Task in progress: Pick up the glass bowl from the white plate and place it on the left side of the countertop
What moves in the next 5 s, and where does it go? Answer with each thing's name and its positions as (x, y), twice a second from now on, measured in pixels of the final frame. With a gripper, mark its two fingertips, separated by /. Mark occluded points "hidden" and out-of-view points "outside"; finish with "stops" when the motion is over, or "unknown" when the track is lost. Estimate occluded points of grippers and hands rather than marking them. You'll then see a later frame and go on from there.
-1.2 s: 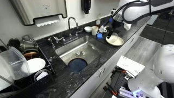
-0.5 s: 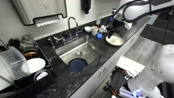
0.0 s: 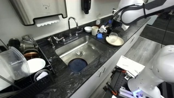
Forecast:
clear glass bowl: (113, 38) (113, 38) (113, 38) (113, 38) (113, 38) (114, 37) (117, 32) (114, 31) (108, 31) (101, 36) (94, 44)
gripper: (112, 31)/(108, 36) (113, 31)/(108, 35) (113, 33)/(108, 37) (114, 34)/(109, 37) (112, 38)/(108, 41) (111, 40)/(109, 41) (113, 36)/(112, 36) (111, 30)/(110, 31) (103, 33)/(103, 33) (97, 38)/(96, 39) (90, 49)/(89, 49)

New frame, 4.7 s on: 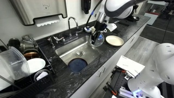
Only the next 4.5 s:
clear glass bowl: (97, 39) (92, 47) (92, 48) (86, 55) (79, 62) (73, 68) (68, 74) (65, 77) stops
gripper: (93, 43)/(93, 43) (88, 53)/(87, 54) (88, 53)/(87, 54) (86, 56)/(85, 57) (77, 66)/(76, 67) (68, 75)/(67, 76) (63, 82)/(63, 84) (62, 84)/(62, 85) (62, 80)/(59, 86) (59, 73)/(53, 84)

